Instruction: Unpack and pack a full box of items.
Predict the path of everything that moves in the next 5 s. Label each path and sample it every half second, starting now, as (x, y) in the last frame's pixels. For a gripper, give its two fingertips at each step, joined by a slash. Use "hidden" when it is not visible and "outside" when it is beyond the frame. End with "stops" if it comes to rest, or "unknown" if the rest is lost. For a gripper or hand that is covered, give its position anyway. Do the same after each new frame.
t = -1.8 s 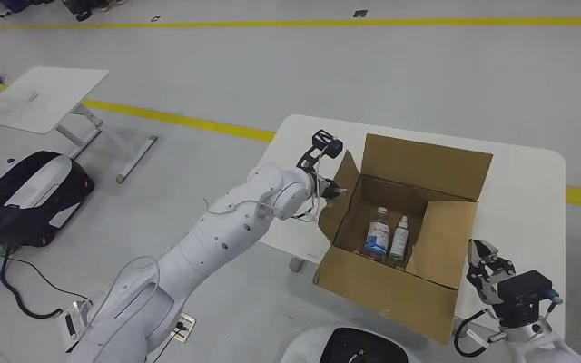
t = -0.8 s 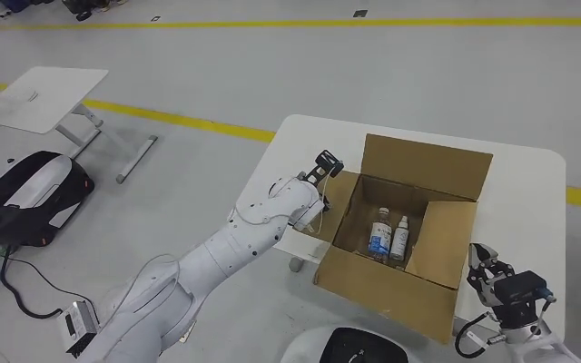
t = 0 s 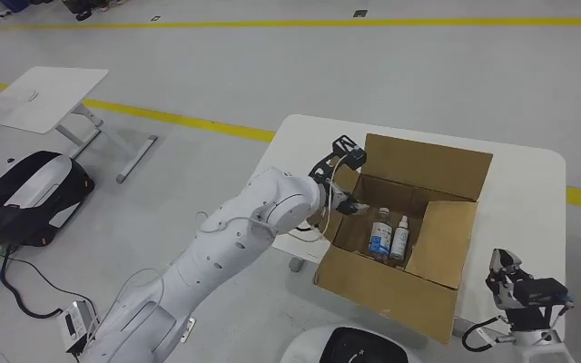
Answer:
cardboard box: (402, 233) (382, 228) (382, 228) (382, 228) (382, 228) (382, 228) (382, 228) (382, 228) (382, 230) (389, 231) (397, 231)
clear water bottle with blue label: (380, 235) (362, 230) (362, 230) (362, 230) (362, 231) (360, 231) (358, 231) (359, 231) (359, 232) (366, 232) (373, 232)
white spray bottle: (399, 240) (389, 234) (385, 233) (380, 233) (378, 232) (378, 232) (378, 232) (378, 232) (377, 234) (385, 237) (393, 239)
robot's left gripper: (331, 173)/(370, 213) (353, 194)/(389, 237) (391, 224)/(419, 258) (391, 227)/(419, 259) (394, 225)/(428, 254) (392, 224)/(427, 244) (393, 229)/(427, 245) (396, 234)/(431, 250) (402, 239)/(436, 248) (411, 230)/(441, 236) (427, 231)/(456, 236)
robot's right gripper: (492, 248)/(493, 248) (444, 237)/(444, 237) (500, 250)/(500, 250) (522, 261)/(522, 261) (523, 262)/(523, 262) (468, 249)/(469, 249) (444, 247)/(444, 246) (441, 248)/(442, 248) (440, 247)/(441, 247) (447, 245)/(448, 245) (509, 255)/(510, 255)

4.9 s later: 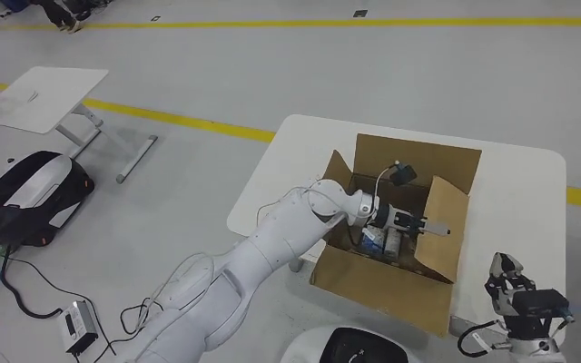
cardboard box: (396, 231) (400, 232) (405, 232) stops
robot's left gripper: (423, 229)/(451, 233) (461, 240)/(497, 261) (485, 253)/(531, 290) (481, 250)/(527, 293) (471, 214)/(518, 244) (399, 199)/(444, 235) (396, 199)/(442, 235) (396, 199)/(442, 235) (396, 199)/(442, 235) (402, 203)/(438, 231) (421, 216)/(422, 217)
robot's right gripper: (494, 252)/(495, 252) (548, 278)/(548, 278) outside outside outside outside outside outside outside outside (548, 274)/outside

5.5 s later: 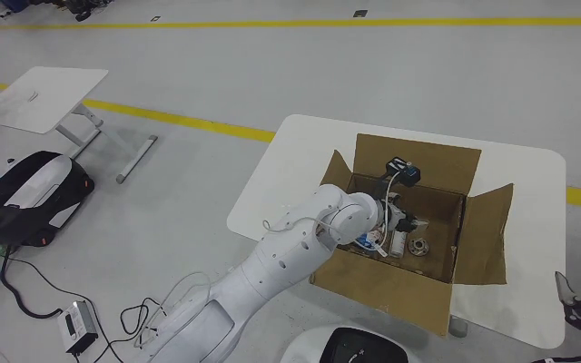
cardboard box: (408, 232) (410, 231) (413, 230) (416, 229) (418, 228) stops
clear water bottle with blue label: (369, 231) (371, 230) (372, 229) (374, 228) (376, 227) (377, 226) (377, 226) (379, 224) (390, 214) (401, 202) (396, 197)
white spray bottle: (399, 237) (400, 235) (402, 234) (404, 232) stops
metal flange ring: (418, 247) (421, 246) (423, 244) (425, 243) stops
robot's left gripper: (392, 201)/(431, 230) (357, 215)/(404, 240) (361, 215)/(407, 241) (361, 215)/(407, 241) (361, 215)/(407, 241) (356, 211)/(403, 234) (355, 213)/(399, 237) (364, 219)/(386, 230) (382, 208)/(405, 221) (387, 197)/(412, 212) (381, 190)/(408, 205)
robot's right gripper: (547, 274)/outside (548, 274)/outside outside outside outside outside outside outside (557, 270)/outside (531, 296)/outside (479, 292)/(540, 283)

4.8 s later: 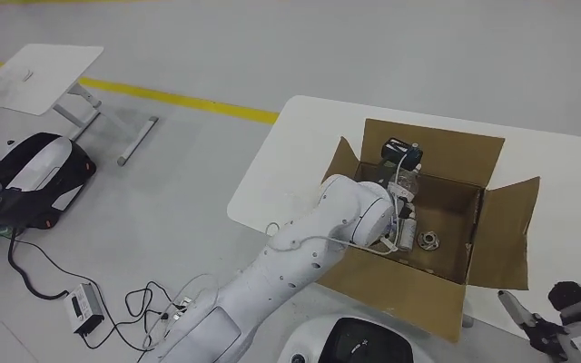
cardboard box: (420, 227) (420, 227) (420, 227) (422, 226) (434, 226) (446, 226) stops
clear water bottle with blue label: (399, 198) (393, 196) (389, 194) (389, 192) (384, 187) (379, 181) (357, 183) (330, 188) (303, 192) (297, 199) (296, 205)
white spray bottle: (408, 230) (407, 230) (407, 229) (407, 229) (419, 230) (431, 231) stops
metal flange ring: (428, 240) (428, 240) (428, 240) (428, 239) (443, 240) (457, 242) stops
robot's left gripper: (384, 191)/(411, 207) (377, 187)/(403, 202) (375, 189)/(401, 203) (375, 187)/(402, 201) (372, 178)/(401, 192) (366, 171)/(396, 186) (366, 172)/(397, 187) (341, 150)/(372, 164) (288, 160)/(315, 173) (284, 165)/(311, 178) (284, 186)/(304, 200)
robot's right gripper: (494, 297)/(561, 285) (474, 278)/(509, 276) (487, 269)/(488, 269) (495, 263)/(496, 263) (516, 261)/(516, 261) (547, 264)/(547, 265) (542, 267)/(542, 267) stops

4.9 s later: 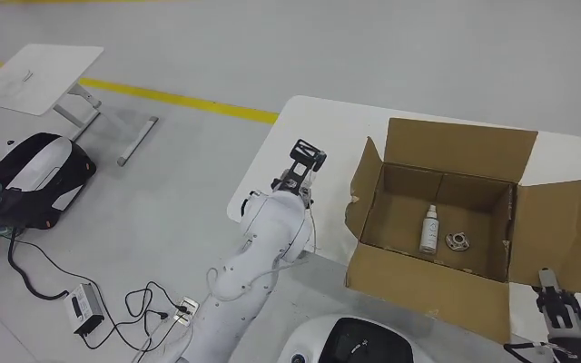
robot's left gripper: (286, 177)/(308, 191) (283, 203)/(301, 215) (285, 202)/(303, 214) (283, 203)/(301, 213) (281, 206)/(298, 214) (274, 199)/(309, 216) (265, 173)/(307, 191) (268, 143)/(318, 175) stops
robot's right gripper: (542, 267)/(542, 267) (542, 267)/(542, 267) (542, 267)/(542, 267) (542, 267)/(542, 267) (542, 267)/(542, 267) (542, 267)/(542, 267) (542, 267)/(542, 267) (539, 264)/(544, 270) (555, 258)/(577, 285) outside (496, 225)/(544, 225)

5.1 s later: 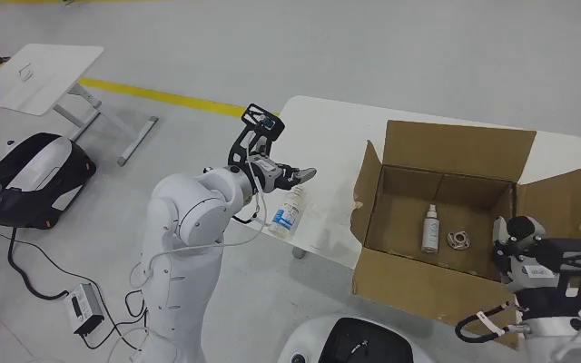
white spray bottle: (431, 230) (431, 230) (431, 230) (431, 230) (431, 230) (431, 230) (431, 230) hidden hidden hidden (458, 191)
robot's right gripper: (487, 218)/(514, 218) (490, 210)/(491, 210) (452, 206)/(453, 206) (449, 210)/(449, 209) (447, 211)/(447, 211) (430, 223)/(442, 221) (422, 230)/(450, 227) (412, 229)/(449, 228) (416, 233)/(443, 233) (422, 207)/(437, 207) (470, 182)/(491, 182)

